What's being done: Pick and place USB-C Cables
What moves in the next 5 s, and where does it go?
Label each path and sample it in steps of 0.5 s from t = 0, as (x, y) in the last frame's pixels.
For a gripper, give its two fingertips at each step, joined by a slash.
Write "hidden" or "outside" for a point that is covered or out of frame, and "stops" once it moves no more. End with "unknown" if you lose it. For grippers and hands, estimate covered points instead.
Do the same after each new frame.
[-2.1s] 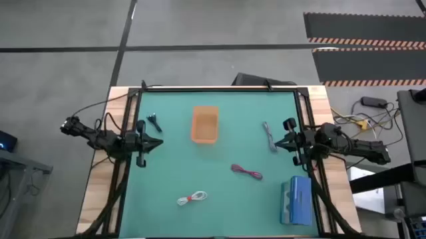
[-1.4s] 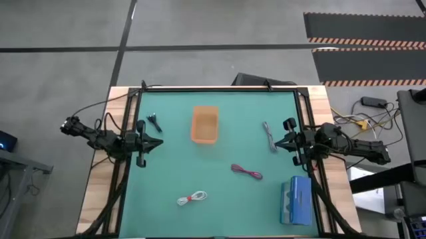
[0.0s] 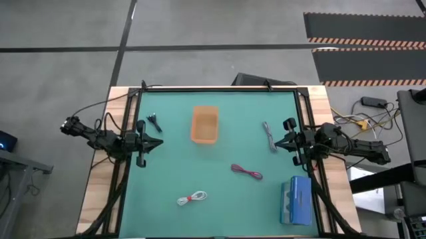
robot's left gripper: (163, 142)/(163, 142) (162, 142)/(162, 142) (154, 134)/(154, 134) (152, 131)/(152, 131) (155, 131)/(155, 131) (166, 127)/(166, 127) (164, 120)/(164, 120) stops
robot's right gripper: (272, 146)/(272, 146) (272, 146)/(272, 146) (277, 132)/(277, 132) (277, 132)/(277, 132) (272, 126)/(272, 126) (266, 122)/(266, 122) (254, 115)/(254, 115) (248, 117)/(248, 117) (257, 124)/(257, 124) (266, 125)/(266, 125) (263, 128)/(269, 126)

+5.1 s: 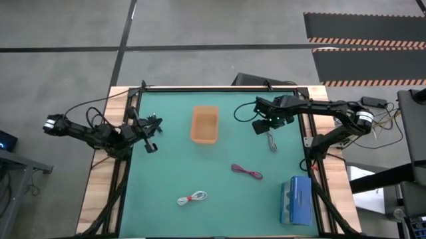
gray coiled cable: (270, 137) (270, 137) (270, 137) (270, 137) (270, 136) (261, 129) (237, 114) (225, 106) (216, 100) (211, 107) (205, 114)
robot's right gripper: (264, 129)/(270, 127) (261, 129)/(268, 127) (262, 132)/(269, 129) (264, 131)/(267, 130) (264, 129)/(264, 129) (257, 121)/(257, 121) (231, 106)/(231, 106) (223, 101)/(223, 101) (214, 95)/(214, 95) (204, 100)/(205, 100) (207, 105)/(207, 105)

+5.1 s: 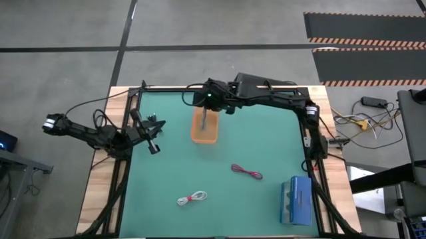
gray coiled cable: (204, 116) (204, 117) (203, 119) (204, 122) (205, 125) stops
robot's left gripper: (166, 122)/(166, 122) (163, 121)/(163, 121) (161, 119)/(161, 119) stops
robot's right gripper: (205, 105)/(205, 105) (200, 109)/(200, 109) (204, 111)/(204, 111) (206, 113)/(206, 114) (206, 116)/(206, 116) stops

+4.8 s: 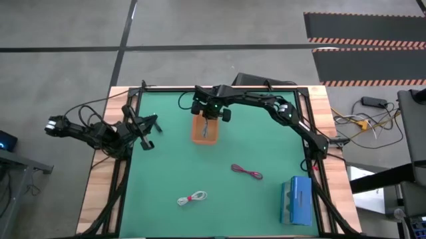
robot's left gripper: (158, 117)/(158, 117) (158, 117)/(158, 117) (158, 117)/(158, 117) (158, 117)/(158, 117) (158, 117)/(158, 117) (158, 115)/(158, 115) (160, 113)/(160, 113) (161, 113)/(161, 113) (169, 111)/(169, 111) (163, 113)/(163, 113) (158, 118)/(158, 118)
robot's right gripper: (206, 118)/(207, 118) (205, 117)/(207, 117) (203, 118)/(207, 119) (196, 120)/(199, 118) (197, 141)/(198, 139) (202, 148)/(202, 147) (211, 148)/(211, 146) (226, 138)/(227, 136) (247, 132)/(248, 131) (255, 130)/(255, 129) (255, 130)/(255, 129)

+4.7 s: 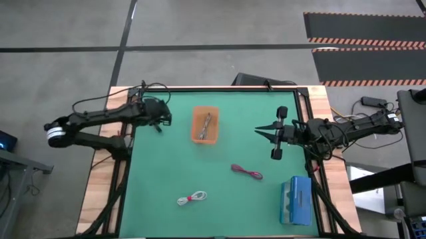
robot's left gripper: (159, 117)/(159, 117) (158, 119)/(158, 119) (156, 119)/(160, 119) (154, 120)/(160, 120) (154, 121)/(160, 122) (155, 125)/(161, 125) (158, 125)/(159, 125) (159, 125)/(160, 125) (158, 127)/(159, 127) (166, 123)/(166, 124) (182, 121)/(183, 121)
robot's right gripper: (255, 130)/(255, 129) (255, 130)/(255, 129) (255, 131)/(255, 129) (255, 131)/(255, 130) (255, 131)/(255, 130) (255, 131)/(255, 130) (258, 136)/(258, 134) (266, 133)/(266, 131) (267, 132)/(267, 131) stops

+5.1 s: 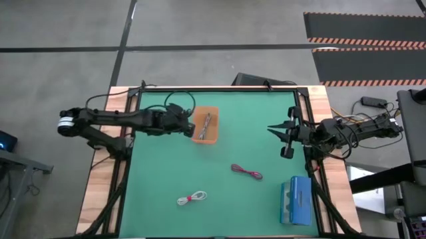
robot's left gripper: (186, 121)/(187, 121) (202, 118)/(203, 119) (203, 114)/(205, 114) (202, 112)/(203, 113) (205, 114)/(206, 115) (206, 116)/(207, 116) (205, 115)/(206, 116) (205, 116)/(206, 116) (206, 117)/(207, 118) stops

